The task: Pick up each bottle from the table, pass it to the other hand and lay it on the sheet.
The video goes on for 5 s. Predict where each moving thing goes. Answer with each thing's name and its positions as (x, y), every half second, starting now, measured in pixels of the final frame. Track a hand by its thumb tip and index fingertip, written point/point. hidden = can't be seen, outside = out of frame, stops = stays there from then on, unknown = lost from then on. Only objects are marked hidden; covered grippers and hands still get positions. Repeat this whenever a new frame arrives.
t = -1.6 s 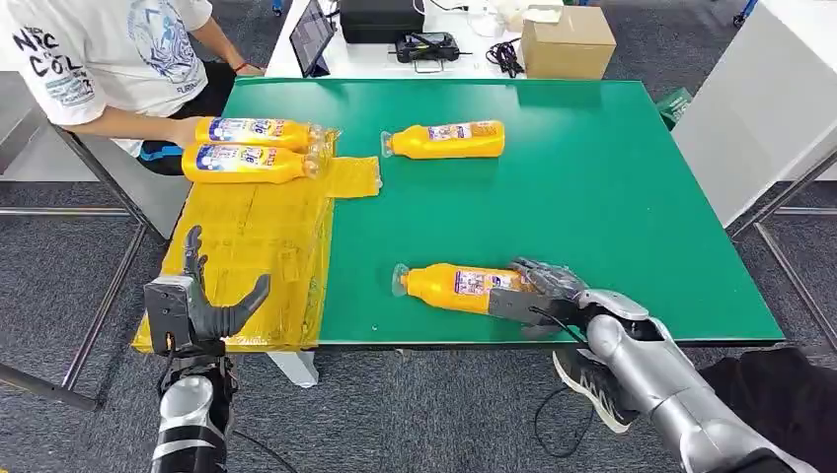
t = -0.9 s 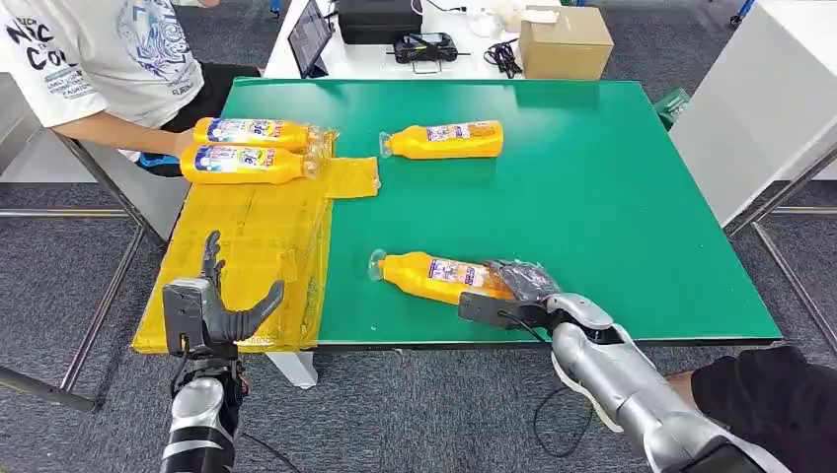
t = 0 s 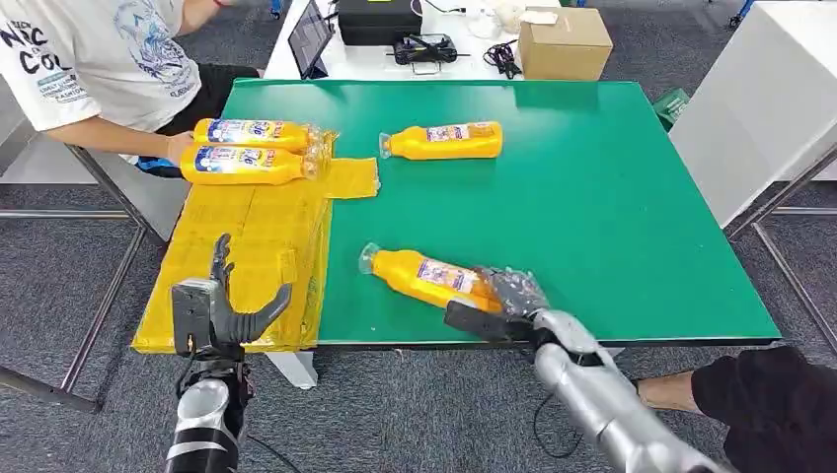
orange juice bottle: (434, 280) (456, 262) (478, 245) (457, 254) (338, 318) (325, 343) (317, 340) (280, 291) (243, 242) (201, 194) (249, 209)
orange juice bottle: (443, 140) (448, 144) (452, 149) (472, 229) (469, 284) stops
left robot hand: (286, 286)/(226, 235) (307, 307)/(268, 246) (327, 329)/(309, 257) (337, 340)/(324, 267) (342, 347)/(313, 287) (337, 352)/(328, 279) (331, 346)/(323, 282) (305, 295)/(274, 249) (279, 243)/(225, 216) (234, 203)/(222, 144) (277, 240)/(284, 174)
right robot hand: (481, 327)/(477, 270) (480, 322)/(501, 268) (479, 317)/(524, 265) (455, 327)/(505, 274) (365, 391)/(397, 323) (351, 415)/(378, 346) (352, 415)/(377, 349) (370, 387)/(381, 314) (389, 360)/(385, 280) (479, 297)/(480, 190) (479, 295)/(476, 188)
human hand on the left: (194, 135)/(191, 153) (292, 137)/(286, 160) (390, 140)/(382, 167) (433, 219)/(418, 245) (436, 279)/(422, 304) (338, 163)/(327, 176) (207, 12)/(197, 11) (211, 57)/(202, 65) (215, 103)/(207, 119) (214, 113)/(207, 129) (214, 112)/(207, 129)
human hand on the right: (228, 0)/(235, 3) (256, 5)/(263, 9) (284, 10)/(290, 16) (294, 12)/(301, 18) (293, 12)/(299, 18) (292, 12)/(299, 18) (292, 12)/(298, 17) outside outside (216, 3)/(223, 8) (232, 21)/(241, 34)

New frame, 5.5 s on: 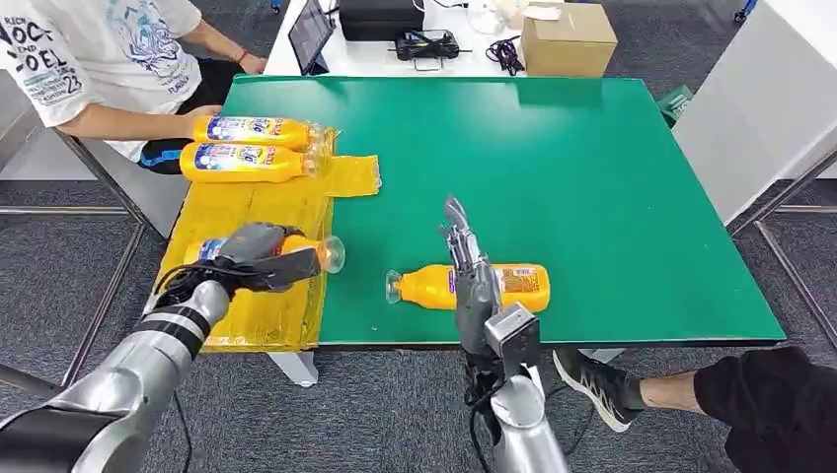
orange juice bottle: (262, 257) (264, 265) (270, 279) (272, 285) (272, 285) (259, 246) (247, 211) (239, 197) stops
left robot hand: (298, 278)/(296, 231) (303, 289)/(301, 239) (314, 299)/(316, 240) (315, 270)/(309, 215) (253, 208)/(203, 164) (223, 236)/(147, 199) (245, 278)/(168, 240) (269, 287)/(192, 244) (281, 287)/(208, 243) (294, 287)/(224, 242) (303, 287)/(237, 241)
right robot hand: (463, 303)/(450, 197) (442, 311)/(418, 208) (433, 313)/(405, 214) (425, 318)/(398, 222) (406, 307)/(401, 227) (445, 296)/(461, 222) (481, 300)/(498, 225) (485, 307)/(494, 236) (492, 301)/(489, 233) (498, 294)/(484, 230) (500, 307)/(474, 243)
human hand on the left: (221, 108)/(208, 127) (218, 112)/(208, 129) (221, 111)/(209, 128) (189, 79)/(190, 98) (173, 186)/(173, 210) (194, 222)/(190, 249) (201, 167)/(199, 191) (195, 131)/(192, 148) (196, 129)/(193, 147) (197, 127)/(193, 147) (199, 122)/(194, 143)

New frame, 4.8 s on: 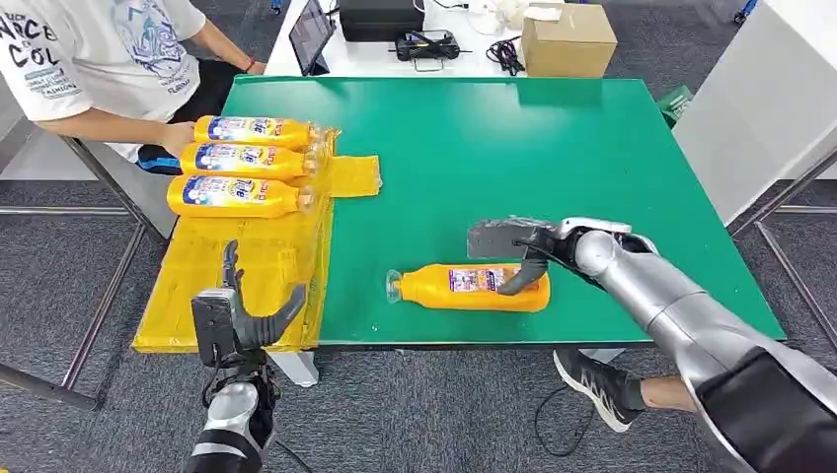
orange juice bottle: (469, 287) (469, 293) (470, 301) (462, 296) (441, 285) (424, 263) (483, 250) (505, 250) (375, 302) (342, 317) (338, 320)
left robot hand: (301, 287)/(234, 242) (307, 287)/(240, 240) (308, 288)/(242, 241) (303, 290)/(238, 244) (297, 294)/(230, 248) (290, 297)/(221, 253) (306, 303)/(261, 246) (324, 312)/(298, 243) (352, 330)/(322, 254) (350, 341)/(331, 259) (350, 344)/(338, 266)
right robot hand: (502, 290)/(481, 229) (500, 322)/(471, 258) (503, 333)/(475, 270) (499, 332)/(476, 267) (477, 329)/(466, 263) (460, 321)/(466, 252) (484, 306)/(524, 256) (484, 306)/(545, 266) (387, 363)/(421, 304) (357, 378)/(384, 313) (350, 380)/(376, 315)

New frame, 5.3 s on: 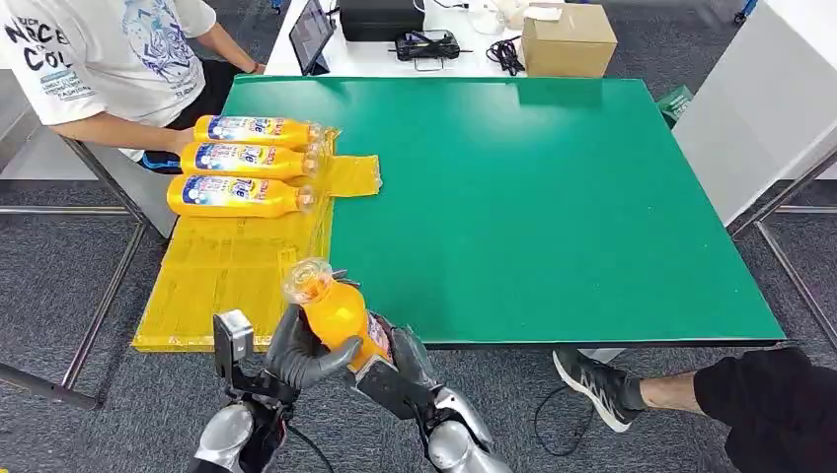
orange juice bottle: (340, 320) (339, 318) (302, 281) (247, 235) (216, 191) (235, 189) (238, 221) (225, 239) (227, 269) (230, 278) (230, 279)
left robot hand: (358, 341)/(343, 273) (357, 337)/(341, 272) (303, 280)/(282, 228) (258, 227)/(221, 195) (244, 195)/(208, 159) (262, 211)/(264, 153) (263, 248)/(285, 201) (256, 268)/(271, 224) (265, 298)/(280, 255) (280, 308)/(296, 254) (295, 294)/(302, 232)
right robot hand: (351, 380)/(378, 316) (349, 379)/(377, 316) (349, 354)/(370, 280) (405, 323)/(426, 225) (465, 303)/(489, 179) (460, 302)/(475, 174) (442, 301)/(436, 185) (431, 301)/(417, 193) (420, 299)/(400, 198) (407, 299)/(388, 204) (397, 301)/(380, 210)
human hand on the left: (196, 129)/(192, 146) (196, 129)/(192, 146) (196, 129)/(192, 146) (196, 129)/(192, 146) (197, 130)/(192, 147) (196, 130)/(191, 147) (194, 129)/(190, 146) (194, 127)/(190, 145) (195, 128)/(190, 146) (196, 129)/(191, 147) (230, 90)/(235, 104)

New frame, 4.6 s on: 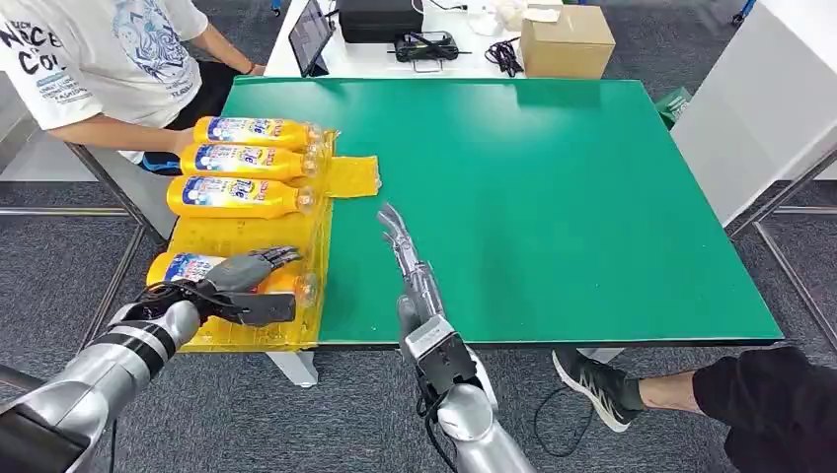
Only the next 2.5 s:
left robot hand: (282, 308)/(299, 252) (298, 290)/(302, 227) (314, 272)/(305, 203) (280, 229)/(238, 158) (222, 231)/(193, 190) (230, 257)/(197, 227)
right robot hand: (404, 299)/(386, 205) (396, 301)/(378, 211) (387, 303)/(370, 217) (390, 306)/(384, 220) (445, 316)/(488, 230) (510, 315)/(620, 255)
human hand on the left: (196, 129)/(191, 148) (239, 80)/(246, 93) (281, 31)/(301, 38) (311, 37)/(323, 52) stops

